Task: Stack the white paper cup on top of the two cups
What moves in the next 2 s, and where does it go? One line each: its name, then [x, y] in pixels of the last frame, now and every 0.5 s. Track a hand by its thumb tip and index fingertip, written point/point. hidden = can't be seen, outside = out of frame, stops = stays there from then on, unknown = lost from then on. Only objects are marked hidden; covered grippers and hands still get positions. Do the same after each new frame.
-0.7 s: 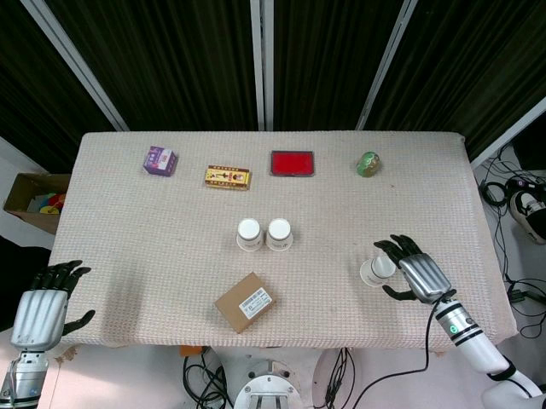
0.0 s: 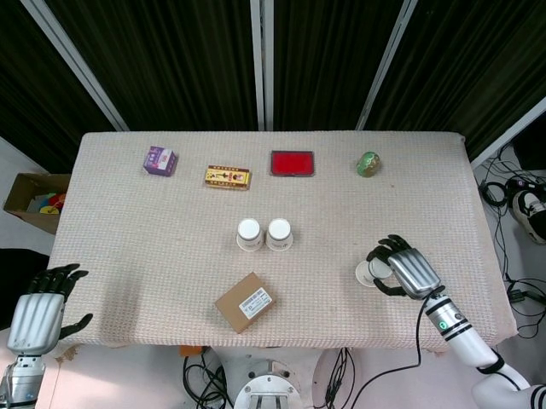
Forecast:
white paper cup: [374, 271] [318, 236] [269, 221] [262, 222] [264, 223]
right robot hand: [375, 279]/[368, 259] [322, 245]/[311, 224] [268, 228]/[256, 209] [257, 231]/[246, 212] [260, 232]/[247, 210]

